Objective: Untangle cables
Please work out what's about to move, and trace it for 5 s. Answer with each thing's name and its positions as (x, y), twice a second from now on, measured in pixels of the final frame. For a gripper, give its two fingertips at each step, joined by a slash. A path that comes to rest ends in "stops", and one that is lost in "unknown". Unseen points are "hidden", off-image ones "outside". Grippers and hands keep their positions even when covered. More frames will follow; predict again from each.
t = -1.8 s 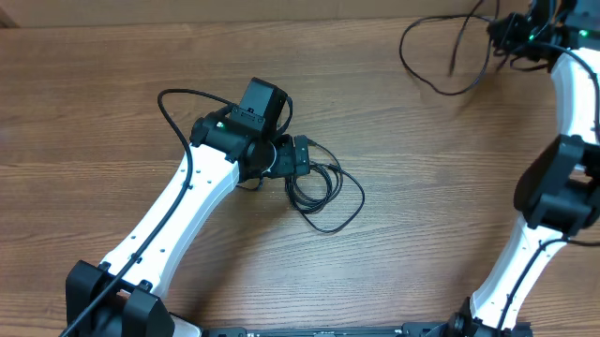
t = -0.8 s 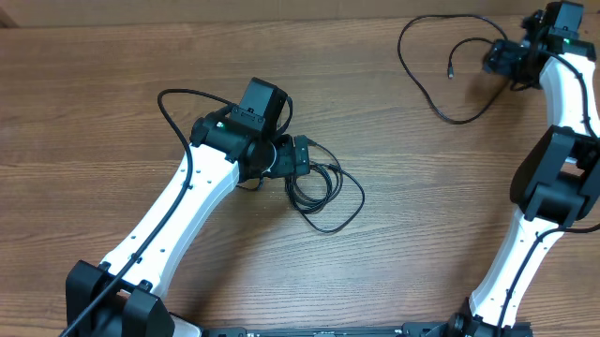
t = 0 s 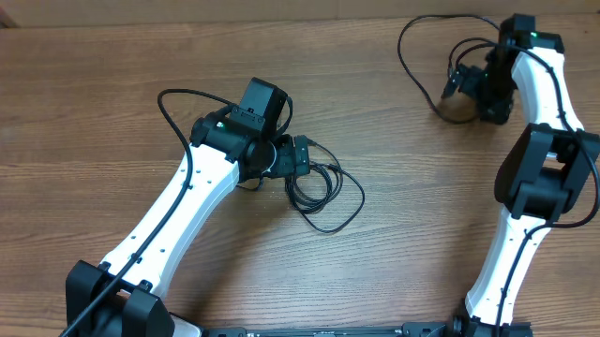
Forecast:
black cable with silver plug: (455, 62) (455, 62) (455, 62) (455, 62) (454, 60) (455, 53) (469, 40) (470, 44) stops
robot's right gripper: (444, 100)/(479, 120) (457, 106)/(480, 137) (463, 116)/(475, 139) (465, 116)/(472, 130) (467, 119)/(469, 123) (489, 100)/(489, 100) (513, 57)/(513, 57) (494, 54)/(513, 74) (496, 65)/(524, 94) (473, 58)/(499, 92) (457, 69)/(489, 102)

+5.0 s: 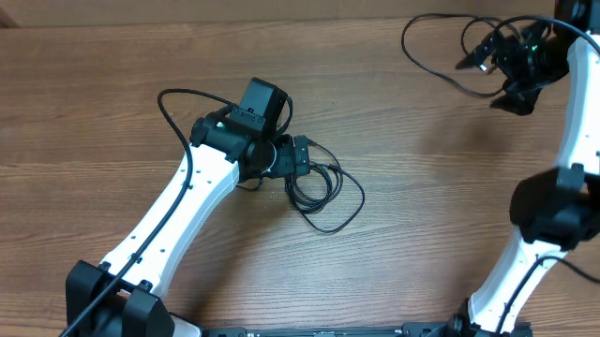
thin black cable with silver USB plug: (322, 191) (322, 191) (322, 191) (322, 191) (322, 191) (322, 191) (321, 191) (316, 184) (302, 163) (272, 137) (247, 127)
black cable with dark plugs: (318, 182) (318, 182) (318, 182) (318, 182) (318, 182) (318, 182) (317, 182) (313, 174) (301, 153) (276, 123) (252, 110)
robot's left gripper: (257, 168)/(303, 162) (257, 168)/(303, 162) (260, 168)/(305, 159) (242, 184)/(289, 175) (259, 193)/(297, 188) (277, 195)/(297, 193) (288, 195)/(291, 194) (284, 187)/(284, 187) (273, 140)/(273, 140) (247, 99)/(247, 99) (225, 92)/(225, 92)
robot's right gripper: (457, 69)/(489, 102) (371, 89)/(417, 101) (348, 119)/(393, 127) (333, 137)/(375, 143) (331, 131)/(372, 137) (330, 128)/(371, 134) (330, 128)/(371, 134) (330, 128)/(371, 134) (329, 127)/(371, 133) (325, 135)/(365, 141) (304, 141)/(339, 145)

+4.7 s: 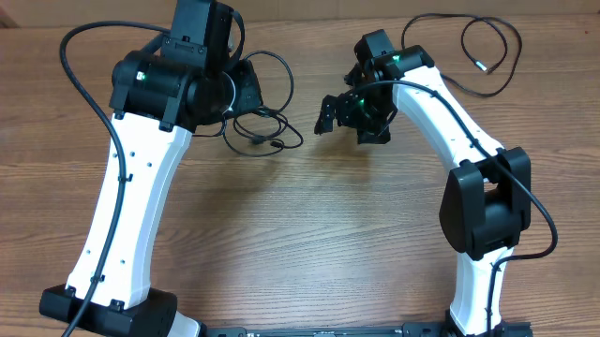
thin black cable with silver USB plug: (260, 127) (239, 127) (244, 132) (248, 141) (245, 144) (239, 144) (254, 139) (269, 135) (276, 132) (254, 133) (270, 143)
black cable with dark plugs: (265, 110) (244, 110) (248, 114) (252, 123) (248, 126) (242, 127) (255, 122) (266, 117) (269, 115) (269, 119) (293, 120)
robot's left gripper: (244, 96)/(244, 96) (223, 93)/(223, 93) (230, 97)/(230, 97) (241, 104)/(241, 104) (236, 95)/(236, 95) (220, 91)/(221, 91) (250, 90)/(250, 89) (258, 86)/(258, 86) (216, 94)/(216, 94) (165, 125)/(165, 125) (145, 131)/(145, 131)
robot's right gripper: (317, 133)/(356, 141) (294, 147)/(325, 147) (273, 146)/(301, 139) (291, 123)/(330, 127) (290, 131)/(329, 137) (268, 139)/(301, 142) (272, 131)/(308, 141) (284, 133)/(324, 141) (310, 136)/(353, 141) (327, 131)/(370, 137) (343, 129)/(386, 136)

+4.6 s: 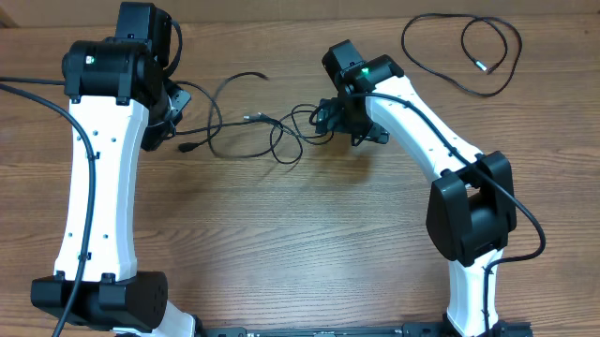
thin black cable with silver USB plug: (249, 133) (275, 145) (300, 157) (310, 162) stops
black cable with dark plugs: (269, 120) (300, 120) (330, 121) (342, 124) (342, 124) (342, 124) (342, 126) (342, 127) (341, 129) (342, 129) (352, 78)
robot's left gripper: (158, 127)/(158, 127) (143, 133)/(143, 132) (125, 135)/(129, 130) (127, 137)/(136, 126) (175, 133)/(185, 126) (200, 128)/(207, 125) (175, 145)/(216, 128) (169, 149)/(223, 126) stops
robot's right gripper: (330, 132)/(373, 137) (346, 128)/(389, 136) (383, 119)/(425, 132) (382, 117)/(423, 132) (331, 116)/(371, 126) (307, 101)/(346, 112) (314, 101)/(349, 118) (316, 101)/(336, 112) (317, 107)/(333, 116) (330, 117)/(330, 117) (343, 39)/(343, 39)

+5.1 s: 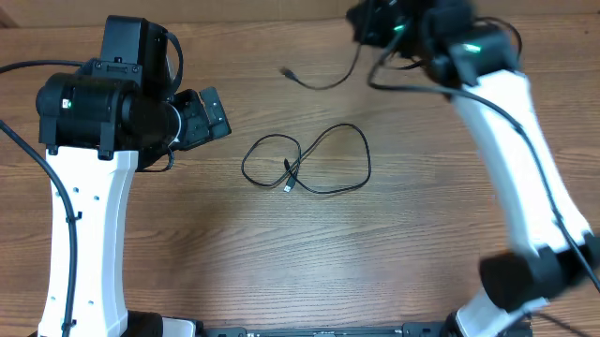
black cable with dark plugs: (354, 66) (344, 74) (333, 83) (334, 88) (336, 92) (336, 94) (339, 87) (342, 75) (342, 88) (337, 87) (333, 77)
robot's left gripper: (169, 146)/(223, 123) (170, 139)/(224, 116) (205, 125)/(250, 110) (254, 104)/(291, 100) (275, 81)/(315, 79) (240, 70)/(282, 51) (265, 71)/(306, 65) (282, 81)/(319, 86) (287, 62)/(327, 63) (277, 62)/(322, 58) (220, 77)/(265, 62)
robot's right gripper: (355, 17)/(355, 17) (365, 24)/(365, 24) (337, 43)/(337, 43) (335, 48)/(335, 48) (334, 53)/(334, 53) (334, 56)/(334, 56) (334, 55)/(334, 55) (338, 40)/(338, 40) (334, 44)/(334, 44) (332, 50)/(332, 50) (334, 42)/(334, 42)

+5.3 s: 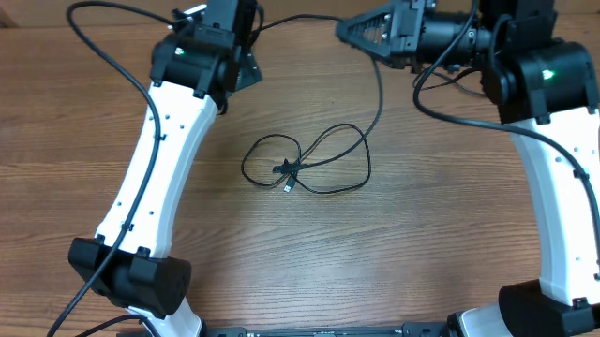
black cable with dark plugs: (328, 70) (367, 55) (418, 61) (445, 69) (434, 64) (399, 68) (360, 87) (347, 104) (346, 106) (352, 96) (358, 86)
robot's left gripper: (189, 87)/(233, 68) (165, 94)/(208, 71) (163, 94)/(206, 71) (164, 99)/(211, 75) (213, 89)/(262, 77) (266, 93)/(312, 91) (276, 101)/(319, 100) (267, 98)/(311, 98) (227, 92)/(274, 81) (187, 88)/(231, 70) (155, 102)/(197, 80)
robot's right gripper: (345, 35)/(345, 35) (422, 23)/(422, 23) (513, 44)/(513, 44) (540, 48)/(540, 48) (487, 52)/(487, 52) (427, 54)/(427, 54) (350, 76)/(350, 76) (336, 82)/(336, 82) (337, 85)/(337, 85) (353, 102)/(353, 102) (408, 55)/(408, 55)

